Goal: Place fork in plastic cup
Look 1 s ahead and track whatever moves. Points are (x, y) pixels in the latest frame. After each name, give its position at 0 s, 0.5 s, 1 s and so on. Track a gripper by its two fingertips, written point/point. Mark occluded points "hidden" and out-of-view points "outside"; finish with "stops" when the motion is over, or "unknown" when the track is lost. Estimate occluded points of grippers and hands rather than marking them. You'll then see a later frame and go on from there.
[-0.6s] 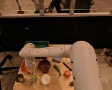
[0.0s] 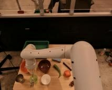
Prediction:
robot's right gripper: (32, 73)/(32, 74) (33, 74)/(32, 74) (35, 74)/(30, 75)

